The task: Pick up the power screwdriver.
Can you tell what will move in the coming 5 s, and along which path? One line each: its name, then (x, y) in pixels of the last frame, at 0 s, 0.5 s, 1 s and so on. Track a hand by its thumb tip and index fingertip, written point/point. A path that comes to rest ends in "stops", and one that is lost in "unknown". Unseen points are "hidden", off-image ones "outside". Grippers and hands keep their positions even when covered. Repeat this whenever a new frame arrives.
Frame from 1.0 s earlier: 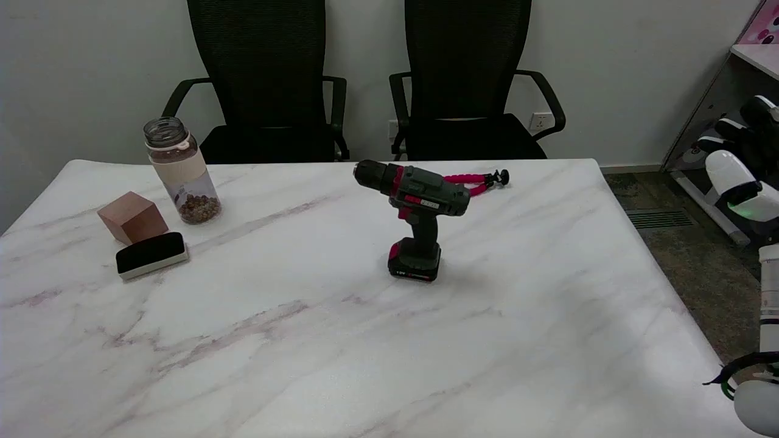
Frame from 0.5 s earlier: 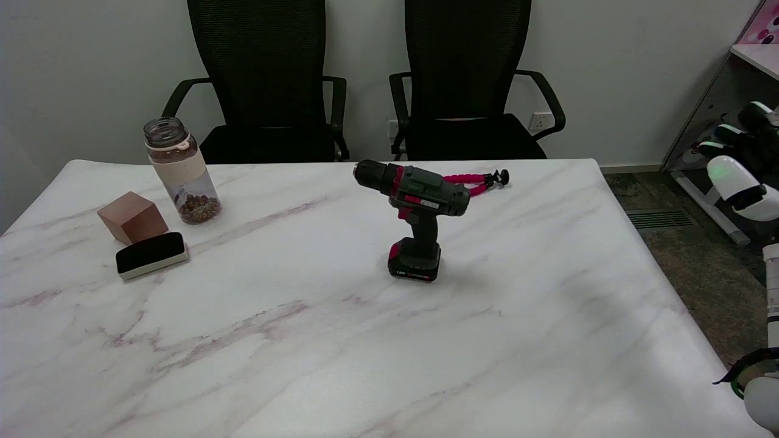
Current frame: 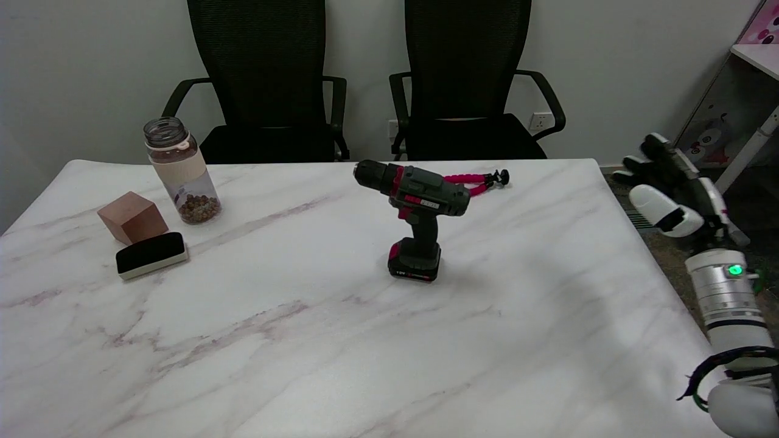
five-fingered robot hand: (634, 192)/(650, 137) (573, 201)/(579, 150) (512, 210)/(508, 163) (480, 215)/(468, 165) (463, 223)/(445, 168) (448, 231)/(427, 179) (433, 236)/(411, 191) (418, 238)/(401, 202) (405, 246)/(402, 206) (403, 246)/(400, 204) (402, 247)/(398, 201)

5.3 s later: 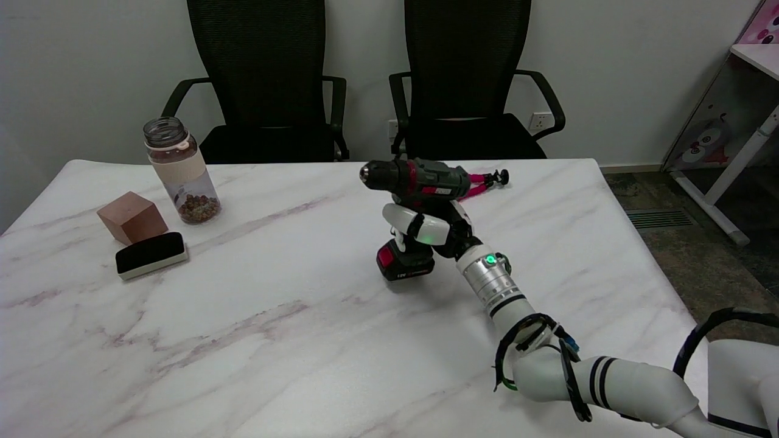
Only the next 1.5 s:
black and red power screwdriver: (413, 212) (395, 160) (382, 112) (376, 79)
five-fingered robot hand: (400, 247)/(397, 200) (384, 200)/(377, 150) (371, 157)/(361, 104) (366, 128)/(353, 71)

